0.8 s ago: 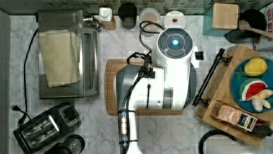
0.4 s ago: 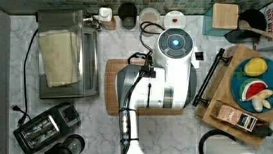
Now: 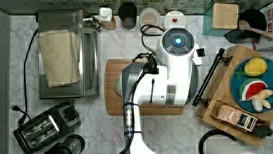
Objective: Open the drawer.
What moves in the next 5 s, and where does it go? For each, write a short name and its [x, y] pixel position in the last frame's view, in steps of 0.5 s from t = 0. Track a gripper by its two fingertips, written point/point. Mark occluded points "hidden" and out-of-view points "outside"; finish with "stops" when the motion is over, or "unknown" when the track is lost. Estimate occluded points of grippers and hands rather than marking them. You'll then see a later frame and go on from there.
wooden drawer with black handle: [235, 89] [235, 89] [235, 89] [235, 89] [235, 89] [235, 89] [235, 89] [235, 89] [235, 89] [232, 88] [228, 85]
gripper: [175, 76]/[157, 63] [186, 73]/[166, 66] [208, 71]/[188, 64] [224, 72]/[205, 65] [223, 75]/[204, 67] [219, 77]/[202, 68] [219, 74]/[202, 65] [216, 79]/[200, 71] [210, 82]/[194, 74] [207, 83]/[191, 74] [203, 79]/[188, 69]

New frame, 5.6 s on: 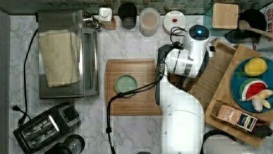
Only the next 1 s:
wooden drawer with black handle: [222, 82] [210, 75] [203, 71]
gripper: [191, 71]/[178, 60] [177, 61]/[165, 50] [173, 55]/[162, 43]

